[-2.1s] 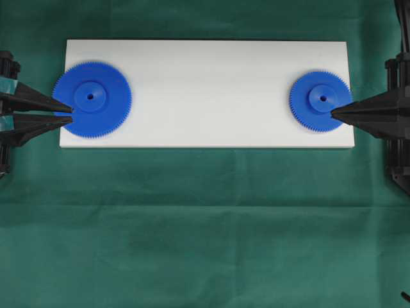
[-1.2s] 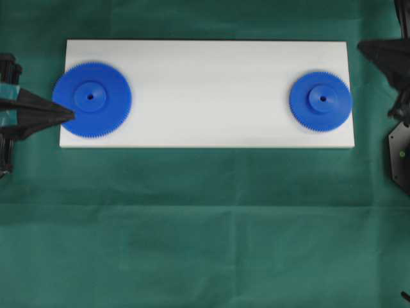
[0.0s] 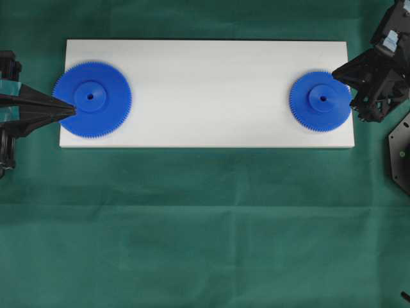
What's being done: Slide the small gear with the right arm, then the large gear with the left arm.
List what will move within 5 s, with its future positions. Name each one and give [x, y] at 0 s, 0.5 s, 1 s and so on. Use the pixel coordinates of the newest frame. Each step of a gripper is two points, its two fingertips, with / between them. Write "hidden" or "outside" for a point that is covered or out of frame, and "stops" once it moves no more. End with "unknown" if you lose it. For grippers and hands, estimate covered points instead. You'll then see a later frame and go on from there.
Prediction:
small blue gear: [320, 101] [320, 101] [320, 101] [320, 101] [318, 101] [316, 100] [315, 99] [314, 98] [307, 95] [272, 95] [238, 94]
left gripper: [76, 108]/[76, 113] [76, 110]/[76, 114] [76, 110]/[76, 114] [76, 110]/[76, 114] [76, 110]/[76, 114] [76, 111]/[76, 114] [76, 111]/[76, 115] [76, 112]/[76, 117] [75, 114]/[75, 119] [73, 115]/[73, 119] [70, 116]/[70, 120]
right gripper: [332, 73]/[332, 76] [331, 86]/[332, 89] [322, 92]/[322, 96] [321, 96]/[321, 99] [317, 96]/[317, 100] [313, 95]/[314, 99] [312, 95]/[312, 98] [311, 93]/[312, 96] [305, 90]/[306, 94] [270, 90]/[271, 93] [235, 89]/[235, 92]

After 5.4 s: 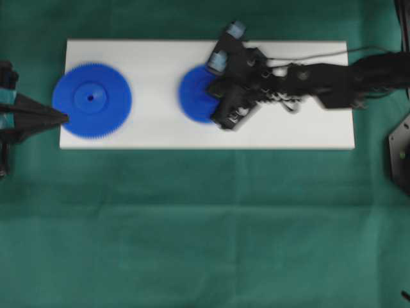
small blue gear: [209, 94] [183, 95] [156, 97] [184, 98] [234, 101] [297, 106] [310, 106] [320, 105] [325, 105] stops
large blue gear: [92, 99] [86, 100] [79, 101] stops
left gripper: [69, 116]/[69, 121] [65, 118]/[65, 122] [61, 119]/[61, 123] [54, 119]/[54, 124] [49, 119]/[49, 124] [49, 119]/[49, 124] [49, 120]/[49, 125] [50, 121]/[50, 125] [52, 121]/[52, 125] [54, 113]/[54, 117] [53, 93]/[53, 97]
right gripper: [206, 89]/[206, 92] [178, 90]/[178, 93] [150, 91]/[151, 94] [179, 93]/[180, 96] [231, 96]/[231, 99] [296, 101]/[296, 104] [308, 99]/[308, 102] [316, 96]/[317, 99] [320, 92]/[320, 95] stops

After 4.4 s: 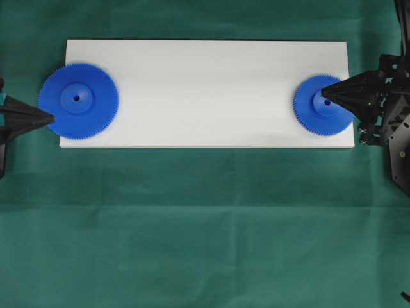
small blue gear: [325, 105] [325, 105] [325, 105] [325, 105] [325, 105] [325, 105] [325, 105] [325, 105] [331, 106] [335, 108] [336, 108]
large blue gear: [78, 101] [78, 101] [78, 101] [78, 101] [78, 101] [87, 96] [97, 92] [177, 90] [264, 87] [268, 88] [246, 91]
left gripper: [54, 116]/[54, 121] [51, 92]/[51, 96] [60, 98]/[60, 101] [69, 97]/[69, 100] [78, 96]/[78, 99] [88, 91]/[88, 94] [99, 85]/[99, 89] [180, 84]/[180, 87] [270, 82]/[270, 85] [275, 83]/[275, 86] [253, 86]/[253, 89]
right gripper: [321, 90]/[321, 94] [322, 90]/[322, 94] [322, 90]/[322, 94] [322, 93]/[322, 97] [322, 96]/[322, 99] [323, 95]/[323, 99] [324, 95]/[324, 99] [324, 96]/[324, 99] [326, 98]/[326, 102] [331, 98]/[331, 102] [332, 98]/[332, 102]

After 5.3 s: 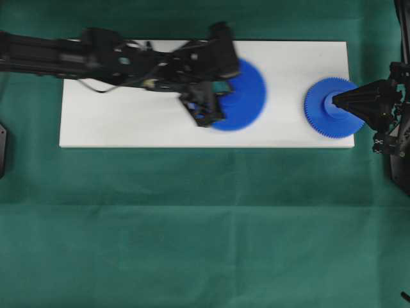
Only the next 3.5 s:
large blue gear: [227, 94] [153, 91] [112, 92] [100, 95] [96, 97] stops
left gripper: [233, 89]/[233, 92] [156, 86]/[156, 89] [115, 87]/[115, 90] [101, 88]/[101, 91] [95, 82]/[95, 85] [96, 82]/[96, 85] [96, 94]/[96, 97] [99, 112]/[99, 116]
right gripper: [332, 98]/[332, 102] [329, 100]/[329, 103] [326, 100]/[326, 104] [325, 101]/[325, 105] [325, 100]/[325, 104] [324, 100]/[324, 104] [323, 105]/[323, 109] [322, 123]/[322, 127]

